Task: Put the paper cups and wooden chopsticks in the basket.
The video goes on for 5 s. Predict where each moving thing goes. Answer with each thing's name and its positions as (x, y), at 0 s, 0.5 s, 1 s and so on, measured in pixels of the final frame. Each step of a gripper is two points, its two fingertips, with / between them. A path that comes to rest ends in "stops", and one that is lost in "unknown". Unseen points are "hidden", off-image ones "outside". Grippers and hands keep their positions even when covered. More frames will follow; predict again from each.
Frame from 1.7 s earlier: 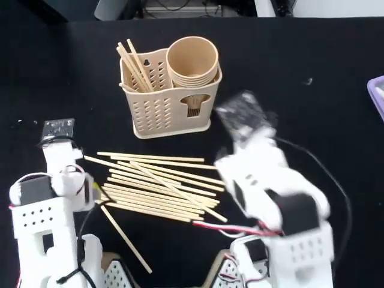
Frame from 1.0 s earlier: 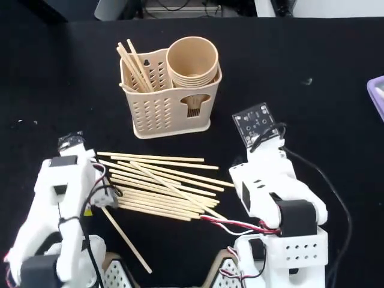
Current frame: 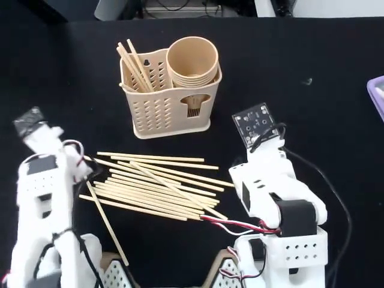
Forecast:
wooden chopstick: (103, 214) (103, 214) (103, 214) (101, 215) (97, 201) (93, 150) (88, 83) (90, 30) (112, 40) (134, 51) (152, 63)
wooden chopstick: (145, 202) (145, 202) (145, 202) (139, 202) (131, 202) stops
left gripper: (73, 178)/(75, 180) (43, 141)/(56, 137) (68, 165)/(69, 170) (89, 188)/(81, 197) (81, 172)/(77, 176) (71, 123)/(70, 126) (61, 56)/(64, 57) (59, 5)/(67, 4) (92, 21)/(103, 20) (125, 36)/(139, 36) (78, 90)/(92, 90)
right gripper: (238, 158)/(242, 157) (235, 159)/(240, 158) (235, 159)/(239, 158) (235, 159)/(239, 158) (234, 160)/(239, 159) (237, 162)/(242, 161) (244, 165)/(249, 164) (250, 167)/(254, 167) (250, 167)/(254, 167) (250, 167)/(254, 167) (244, 167)/(249, 167)

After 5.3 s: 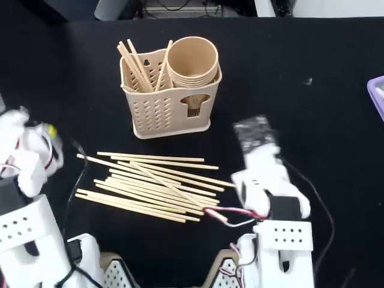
wooden chopstick: (151, 157) (151, 157) (151, 157) (151, 157) (151, 155) (152, 152) (152, 152) (152, 149) (153, 146) (154, 142) (154, 142)
wooden chopstick: (164, 163) (164, 163) (164, 163) (164, 163) (165, 161) (166, 157) (166, 157) (167, 155) (168, 152) stops
wooden chopstick: (181, 173) (181, 173) (181, 173) (181, 173) (194, 173) (215, 169) (213, 164) stops
wooden chopstick: (178, 191) (178, 191) (173, 185) (167, 180) (188, 174) (205, 167) (205, 164) (204, 164) (203, 164) (202, 164) (195, 160)
wooden chopstick: (170, 176) (170, 176) (170, 176) (169, 176) (181, 173) (187, 169) (187, 169) (187, 167) stops
wooden chopstick: (163, 182) (163, 182) (164, 182) (165, 181) (186, 180) (205, 176) (205, 176) (205, 174) (204, 172) stops
wooden chopstick: (165, 188) (165, 188) (165, 187) (166, 185) (189, 182) (206, 181) stops
left gripper: (37, 127)/(52, 128) (73, 185)/(77, 182) (74, 182)/(78, 180) stops
right gripper: (240, 168)/(245, 167) (195, 195)/(203, 182) (193, 194)/(199, 181) (191, 193)/(196, 180) (211, 188)/(214, 180) (230, 186)/(234, 179) (216, 181)/(222, 170) (214, 179)/(219, 168) (214, 178)/(218, 169) stops

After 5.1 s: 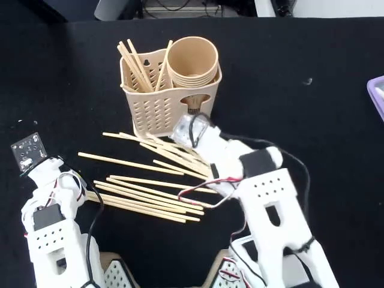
wooden chopstick: (193, 160) (201, 178) (197, 192) (201, 190) (201, 190) (201, 190) (197, 195) (173, 159) (139, 71) (138, 55) (136, 43)
wooden chopstick: (164, 184) (164, 184) (164, 184) (164, 184) (164, 184) (164, 184) (169, 185) (168, 157) (126, 57) (130, 45) (133, 36)
right gripper: (214, 175)/(217, 170) (217, 179)/(222, 170) (216, 170)/(221, 162) (217, 169)/(222, 162) (202, 196)/(209, 185) (198, 198)/(205, 186) (199, 197)/(202, 193) (214, 182)/(217, 178) (163, 103)/(171, 99) (148, 74)/(156, 71) (136, 52)/(144, 50)

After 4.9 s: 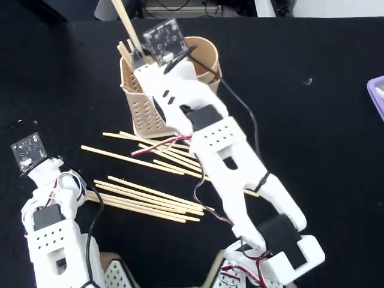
wooden chopstick: (214, 162) (214, 162) (214, 162) (214, 162) (213, 166) (214, 169) (224, 171) (235, 172) (238, 174) stops
wooden chopstick: (136, 42) (135, 45) (135, 77) stops
wooden chopstick: (188, 166) (188, 166) (188, 166) (188, 166) (187, 166) (186, 166) (191, 164) (217, 164) (217, 173) (216, 175) (215, 176)
wooden chopstick: (205, 168) (205, 168) (205, 168) (205, 168) (203, 171) (201, 174) (209, 175) (232, 180) (233, 189) stops
wooden chopstick: (133, 35) (132, 39) (133, 80) stops
right gripper: (136, 50)/(143, 49) (137, 57)/(145, 55) (132, 64)/(150, 59) (185, 153)/(198, 145) (205, 175)/(214, 165) (222, 192)/(228, 182) (233, 192)/(237, 184) (251, 196)/(256, 188) (247, 200)/(253, 190) (233, 184)/(239, 174) (227, 180)/(234, 170)

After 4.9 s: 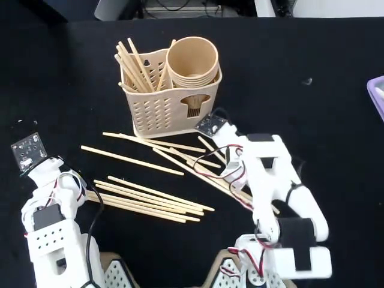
wooden chopstick: (233, 188) (233, 188) (229, 202) (229, 202) (228, 199) (217, 183) (193, 153) (155, 88) (130, 51) (133, 53) hidden
wooden chopstick: (202, 176) (202, 176) (196, 183) (196, 183) (195, 182) (181, 165) (147, 128) (112, 49) (115, 28) (120, 33) (134, 77)
right gripper: (229, 176)/(236, 167) (217, 197)/(226, 185) (214, 194)/(221, 182) (213, 191)/(222, 180) (211, 194)/(217, 185) (203, 180)/(207, 175) (185, 154)/(189, 149) (142, 83)/(149, 78) (112, 31)/(121, 28) (130, 59)/(138, 56) (140, 62)/(157, 58)

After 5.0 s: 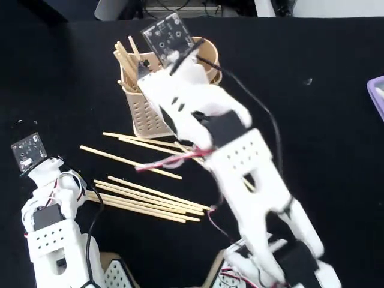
wooden chopstick: (131, 163) (131, 163) (131, 163) (131, 163) (131, 163) (131, 164) (130, 165) (129, 167) (134, 157) (137, 151) (137, 151)
wooden chopstick: (161, 193) (161, 193) (161, 193) (161, 193) (162, 183) (166, 178) (172, 180) (174, 183) (192, 176) (203, 171) (203, 173)
wooden chopstick: (148, 195) (148, 195) (148, 195) (148, 195) (160, 192) (168, 190) (168, 190) (170, 190) (187, 186) (198, 185) (199, 186)
wooden chopstick: (150, 200) (150, 200) (150, 200) (150, 200) (151, 194) (152, 190) (152, 191) (154, 191) (154, 187) stops
right gripper: (140, 62)/(157, 58) (167, 201)/(175, 188) (186, 211)/(193, 197) (183, 215)/(190, 199) (192, 210)/(197, 198) (199, 206)/(204, 196) (201, 208)/(207, 197) (203, 207)/(208, 198) (223, 202)/(227, 195) (226, 199)/(232, 190) (204, 196)/(211, 185)

